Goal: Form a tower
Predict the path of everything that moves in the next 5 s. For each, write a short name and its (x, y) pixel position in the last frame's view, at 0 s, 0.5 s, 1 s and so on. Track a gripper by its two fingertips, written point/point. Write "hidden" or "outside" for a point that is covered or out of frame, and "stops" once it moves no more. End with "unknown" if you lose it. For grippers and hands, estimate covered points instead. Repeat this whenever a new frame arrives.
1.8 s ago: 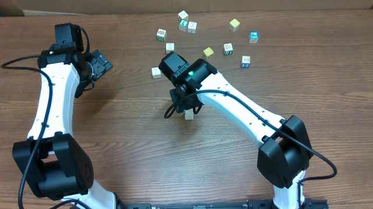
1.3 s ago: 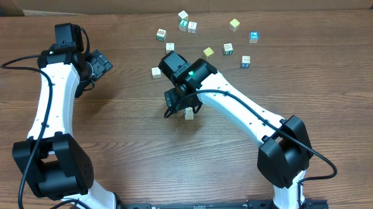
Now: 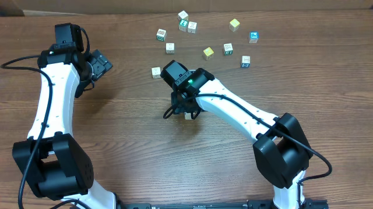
robot's right gripper: (181, 107)/(199, 105) (183, 110)/(198, 107) (185, 109)/(196, 107) (187, 109)/(194, 108) (179, 110)/(202, 107) (171, 92)/(199, 87) (214, 57)/(242, 61) (233, 51)/(261, 58) (236, 44)/(266, 52) (267, 18)/(305, 22) (262, 73)/(293, 73)

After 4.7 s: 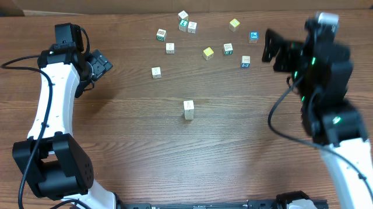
robot's left gripper: (83, 88)/(104, 68) (83, 88)/(104, 68) (83, 88)/(104, 68) (83, 88)/(104, 68) (83, 88)/(104, 68) (83, 88)/(104, 68) (73, 71)/(99, 53) (95, 84)/(120, 74) (106, 118)/(129, 109) (107, 131)/(131, 123) (97, 128)/(124, 122)
robot's right gripper: (267, 40)/(301, 42) (260, 93)/(289, 92) (257, 115)/(284, 114) (261, 116)/(290, 113) stops

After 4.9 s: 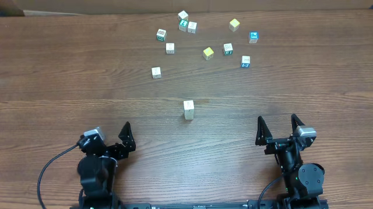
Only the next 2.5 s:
robot's left gripper: (100, 132)/(126, 124) (92, 124)/(123, 122) stops

